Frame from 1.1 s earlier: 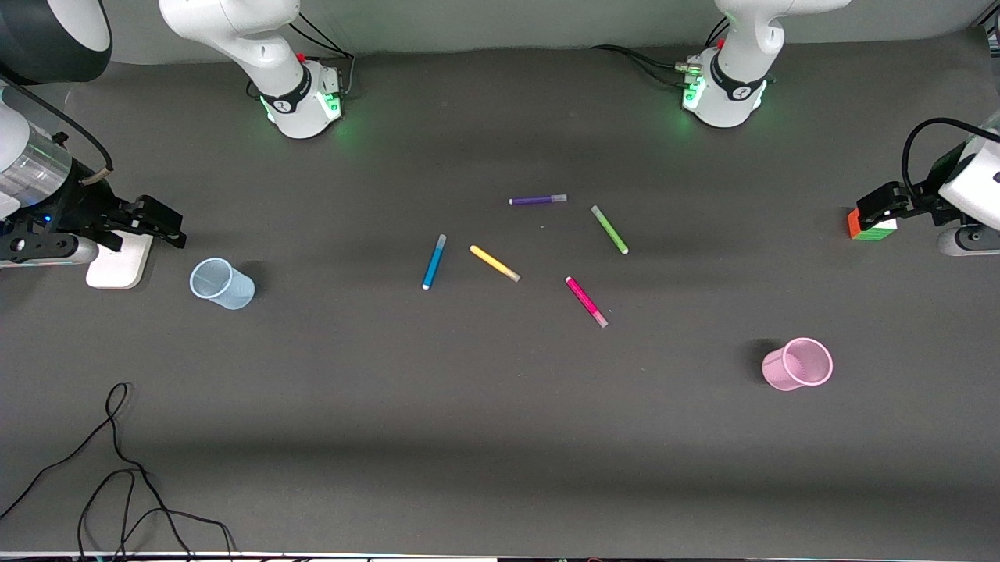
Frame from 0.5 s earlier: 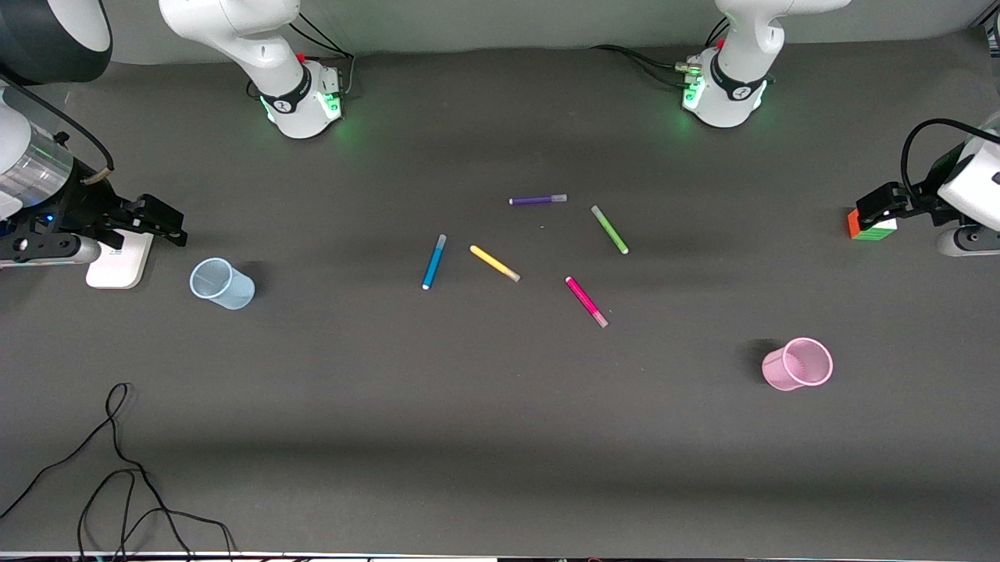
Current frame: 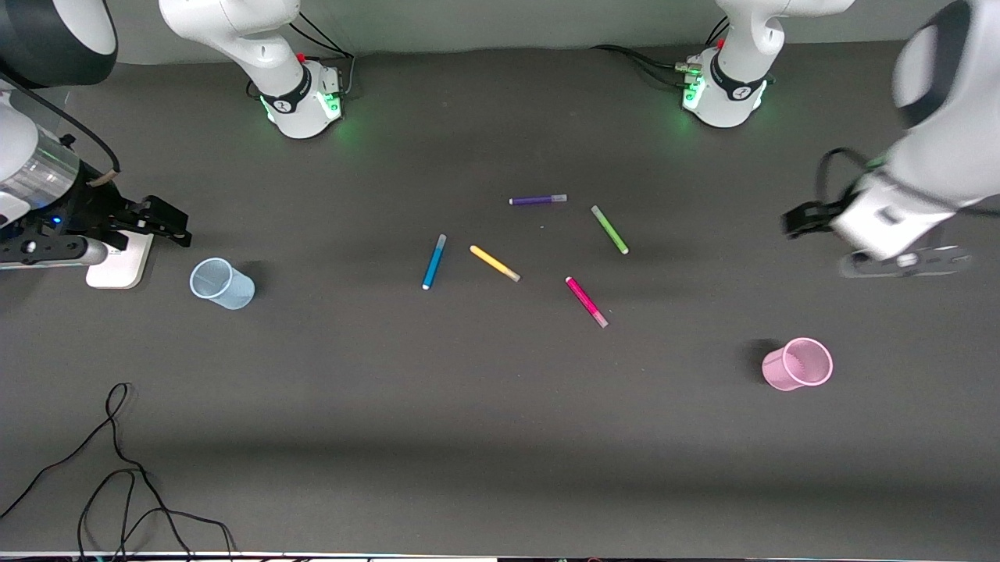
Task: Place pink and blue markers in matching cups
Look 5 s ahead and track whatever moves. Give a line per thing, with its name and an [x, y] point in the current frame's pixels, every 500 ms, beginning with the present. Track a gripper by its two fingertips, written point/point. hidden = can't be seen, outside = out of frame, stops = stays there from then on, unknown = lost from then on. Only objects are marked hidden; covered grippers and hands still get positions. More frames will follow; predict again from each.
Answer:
pink marker: [586, 301] [586, 301] [586, 301] [586, 301] [586, 301] [586, 301] [597, 308] [725, 321] [791, 338] [800, 345] [798, 347]
robot's left gripper: [789, 235]/[852, 231] [664, 299]/[715, 290] [596, 325]/[636, 306] [575, 318]/[608, 295] [574, 313]/[601, 294] [582, 307]/[590, 301] [596, 314]/[602, 309] [730, 334]/[738, 330] [790, 350]/[797, 347] [798, 357]/[801, 353] [797, 358]/[800, 353]
robot's right gripper: [130, 244]/[188, 242] [243, 265]/[293, 264] [344, 292]/[384, 298] [393, 297]/[430, 308] [406, 289]/[442, 301] [406, 286]/[441, 298] [412, 283]/[442, 293] [419, 283]/[437, 288] [416, 281]/[436, 288] [420, 281]/[433, 286] [422, 281]/[429, 283]

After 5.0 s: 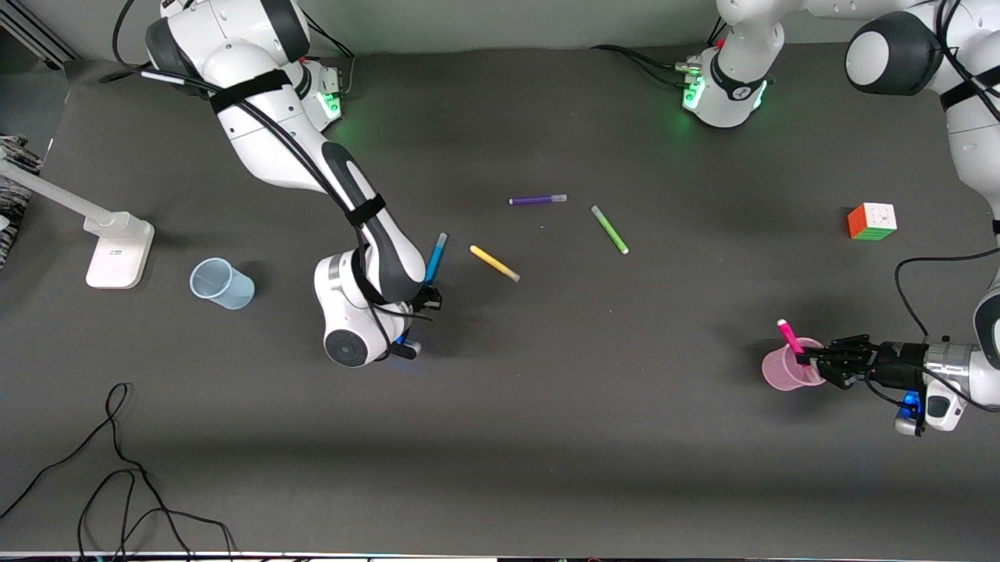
blue marker: [434, 261] [337, 283] [215, 302] [188, 286] [189, 284] [199, 287] [214, 286] stops
robot's left gripper: [797, 358]/[800, 353] [801, 355]/[804, 350] [799, 356]/[803, 349] [800, 367]/[816, 344] [802, 370]/[818, 347] [818, 366]/[842, 346] [851, 326]/[901, 314] [859, 262]/[918, 251] [833, 244]/[894, 235] [845, 239]/[910, 229] [849, 234]/[914, 223]
robot's right gripper: [422, 280]/[429, 283] [318, 311]/[326, 311] [193, 331]/[203, 330] [160, 297]/[169, 295] [172, 297]/[181, 296] [183, 299]/[191, 297] [183, 295]/[207, 290] [135, 289]/[185, 276] [98, 228]/[156, 222] [105, 221]/[165, 219] [112, 226]/[170, 225]

